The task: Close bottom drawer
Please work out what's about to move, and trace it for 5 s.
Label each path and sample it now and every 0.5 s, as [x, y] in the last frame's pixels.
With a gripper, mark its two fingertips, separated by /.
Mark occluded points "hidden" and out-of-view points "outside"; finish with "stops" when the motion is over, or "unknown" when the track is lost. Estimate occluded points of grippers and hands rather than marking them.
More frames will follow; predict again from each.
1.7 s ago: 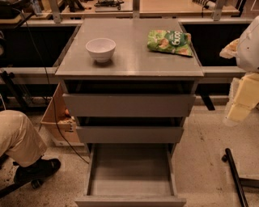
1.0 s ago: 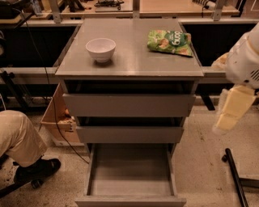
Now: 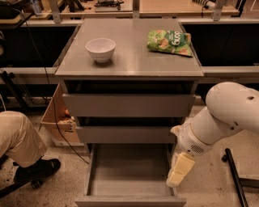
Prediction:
robot gripper with yellow fingers: [171, 185]/[172, 130] [170, 184]/[173, 129] [160, 183]/[166, 132] [146, 182]/[154, 137] [131, 180]/[142, 142] [125, 185]/[136, 148] [128, 188]/[140, 151] [134, 193]/[145, 155] [140, 197]/[150, 160] [148, 201]/[157, 166] [152, 203]/[162, 169]

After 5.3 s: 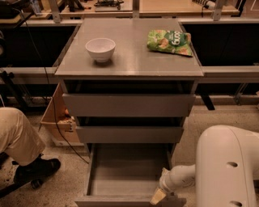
gray drawer: [131, 175] [131, 175] [131, 175] [131, 174] [131, 173] [131, 166] [130, 159] [130, 156] [130, 156] stops
robot gripper with yellow fingers: [153, 203]/[163, 169] [149, 203]/[159, 170] [146, 205]/[155, 171] [144, 205]/[152, 174] [143, 203]/[147, 178] [142, 193]/[144, 176] [140, 183]/[141, 174] [133, 180]/[136, 163] [131, 181]/[135, 157] [129, 178]/[133, 158] [129, 174]/[131, 164]

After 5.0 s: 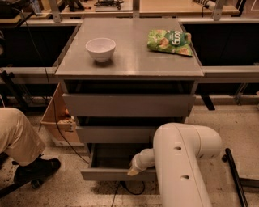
gray drawer: [130, 154] [130, 148] [130, 148] [130, 148] [130, 148] [130, 148] [130, 148] [130, 148] [130, 148] [130, 146] [130, 143]
robot gripper with yellow fingers: [129, 174]/[131, 164] [130, 166]/[131, 160] [130, 164]/[132, 161] [133, 168]/[134, 164] [135, 172]/[137, 169] [136, 176]/[138, 173] [137, 177]/[138, 174] [135, 174]/[137, 171] [132, 169]/[134, 166] [130, 166]/[132, 163] [126, 162]/[128, 159]

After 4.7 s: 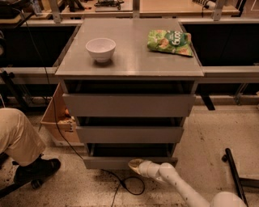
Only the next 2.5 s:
gray drawer: [130, 145] [130, 142] [130, 140] stops
robot gripper with yellow fingers: [129, 165]/[130, 161] [125, 161]/[127, 158] [122, 158]/[124, 155] [124, 157]/[126, 154] [135, 160]/[137, 156] [146, 163]/[148, 159]

